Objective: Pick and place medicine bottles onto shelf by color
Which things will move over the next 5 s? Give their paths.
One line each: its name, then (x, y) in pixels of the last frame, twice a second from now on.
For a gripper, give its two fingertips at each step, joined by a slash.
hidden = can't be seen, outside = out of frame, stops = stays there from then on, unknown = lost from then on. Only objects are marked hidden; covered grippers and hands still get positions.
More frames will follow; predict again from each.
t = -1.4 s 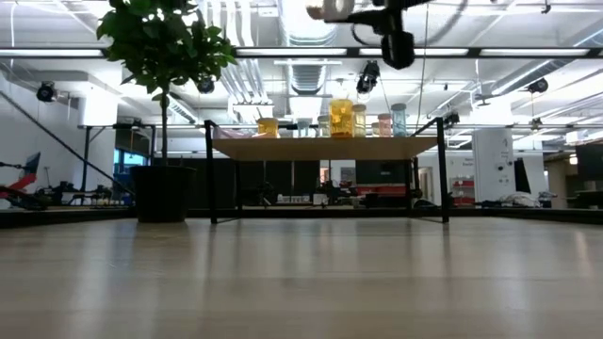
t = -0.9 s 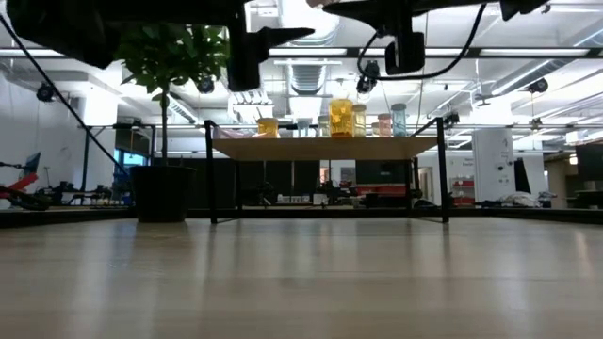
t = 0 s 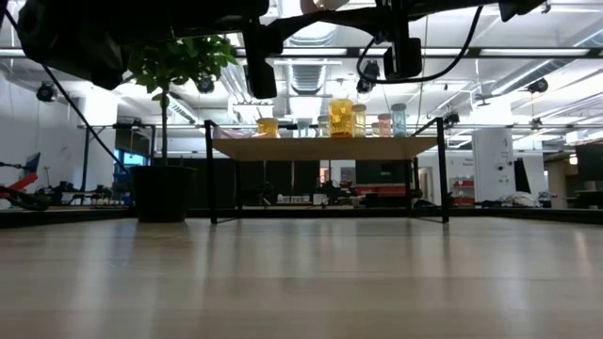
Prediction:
clear white medicine bottle: (323, 3) (416, 83) (508, 162) (582, 226) hidden hidden hidden hidden hidden hidden (386, 5)
robot's left gripper: outside/(331, 8) outside/(331, 1) outside/(326, 5) (281, 8)/(287, 19) outside outside outside outside outside outside outside
robot's right gripper: outside/(317, 25) outside/(317, 29) (315, 9)/(319, 32) (450, 66)/(449, 68) outside outside outside outside outside (402, 19)/(396, 30) outside

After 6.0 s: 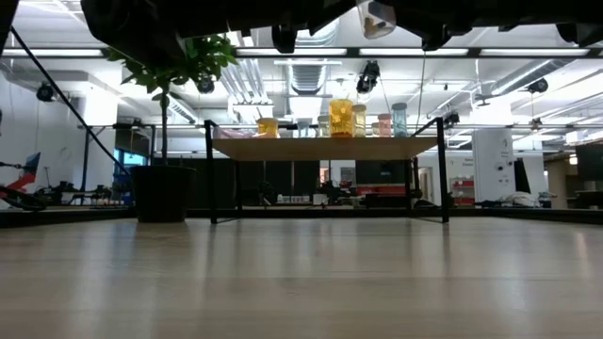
clear white medicine bottle: (376, 16) (363, 27) (290, 94) (301, 121) (293, 123) stops
robot's left gripper: outside (362, 3)/outside (290, 77)/(302, 77) (298, 106)/(309, 105) (290, 111)/(301, 110) (289, 114)/(300, 112) (288, 117)/(300, 114) (285, 118)/(305, 114) (285, 84)/(309, 80) (284, 25)/(305, 22) (248, 102)/(258, 104)
robot's right gripper: (369, 9)/(368, 19) outside/(370, 15) (399, 2)/(399, 20) (400, 5)/(399, 22) (399, 5)/(399, 22) (399, 4)/(399, 22) (399, 3)/(399, 21) (400, 1)/(398, 20) (400, 1)/(398, 20) (401, 5)/(399, 24) outside/(399, 17)

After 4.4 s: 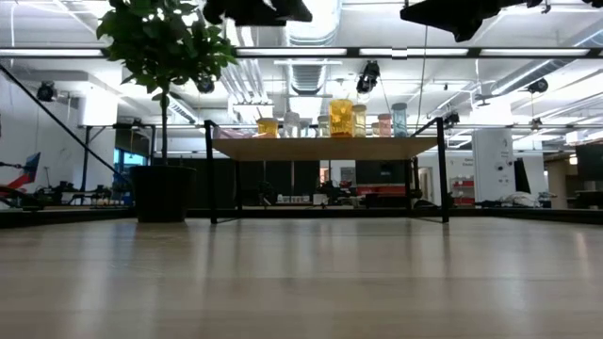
purple medicine bottle: (234, 134) (234, 134) (234, 134) (234, 134) (233, 134) (231, 133) (249, 105) (277, 64) hidden hidden hidden
robot's left gripper: (286, 24)/(309, 20) (251, 90)/(261, 90) (240, 112)/(250, 118) (232, 126)/(241, 132) (233, 132)/(242, 138) (236, 134)/(242, 139) (247, 125)/(249, 127) outside outside outside outside
robot's right gripper: (401, 4)/(399, 23) (402, 1)/(400, 20) (403, 1)/(399, 19) (403, 1)/(399, 19) (403, 1)/(399, 19) (403, 1)/(399, 19) (403, 1)/(399, 19) (398, 27)/(394, 37) outside outside outside

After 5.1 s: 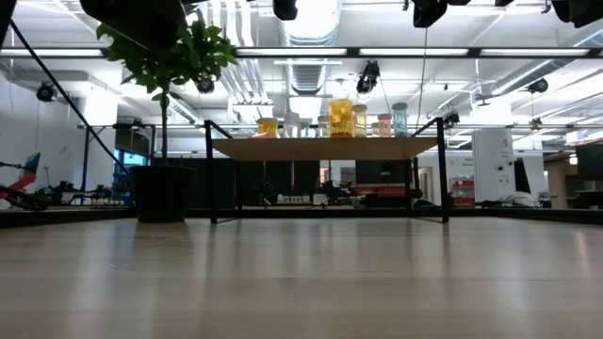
purple medicine bottle: hidden (383, 1) (399, 18) (381, 32) (371, 32) (369, 29) (366, 22) (357, 12) (325, 8) (292, 3) (278, 7)
robot's left gripper: outside outside outside (365, 41)/(381, 9) (374, 51)/(391, 20) (381, 42)/(390, 27) (382, 38)/(389, 25) (376, 21)/(383, 10) (347, 10)/(354, 5) (292, 16)/(296, 13) (288, 26)/(292, 24)
robot's right gripper: outside outside (400, 36)/(395, 20) (372, 57)/(367, 43) (363, 44)/(357, 29) (364, 43)/(357, 26) (364, 45)/(354, 20) (373, 13)/outside outside outside outside

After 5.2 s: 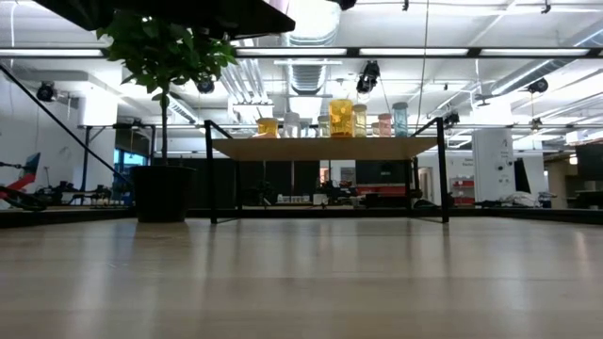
purple medicine bottle: (278, 8) (279, 6) (278, 9) (287, 19) (303, 48) (306, 99) (302, 120) stops
robot's left gripper: (288, 27)/(292, 25) (288, 26)/(293, 24) (289, 23)/(293, 21) (277, 33)/(289, 29) (241, 30)/(251, 21) (238, 32)/(248, 22) (238, 31)/(248, 22) (238, 31)/(248, 22) (241, 36)/(250, 27) (268, 26)/(280, 17) (258, 84)/(259, 88)
robot's right gripper: outside/(285, 0) outside/(276, 0) outside/(275, 0) (278, 3)/(280, 9) (299, 31)/(302, 35) (297, 99)/(300, 101) (295, 115)/(300, 117) (296, 115)/(302, 118) (326, 57)/(330, 64) (408, 43)/(401, 53) (430, 34)/(419, 43)

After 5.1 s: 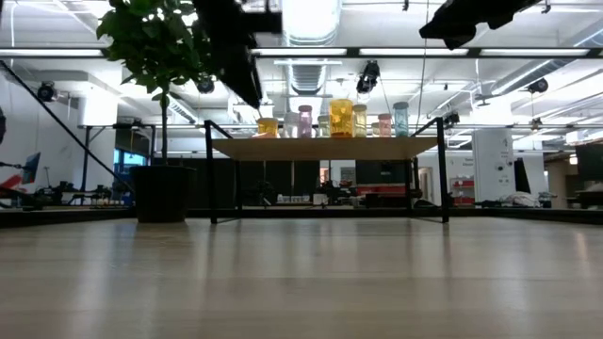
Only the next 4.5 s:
small reddish medicine bottle: (263, 137) (263, 137) (263, 137) (263, 137) (262, 136) (258, 135) (257, 128) (265, 103) hidden hidden
robot's left gripper: (259, 97)/(257, 104) (264, 116)/(256, 127) (265, 122)/(258, 133) (268, 131)/(261, 141) (269, 134)/(263, 142) (265, 135)/(260, 140) (263, 136)/(261, 138) (282, 85)/(280, 88) outside outside
robot's right gripper: (431, 33)/(419, 42) (431, 34)/(420, 43) (431, 35)/(421, 43) (432, 39)/(421, 46) (431, 38)/(421, 45) (431, 38)/(421, 45) (431, 39)/(421, 46) (429, 40)/(420, 46) (392, 30)/(385, 34) (375, 2)/(367, 17)

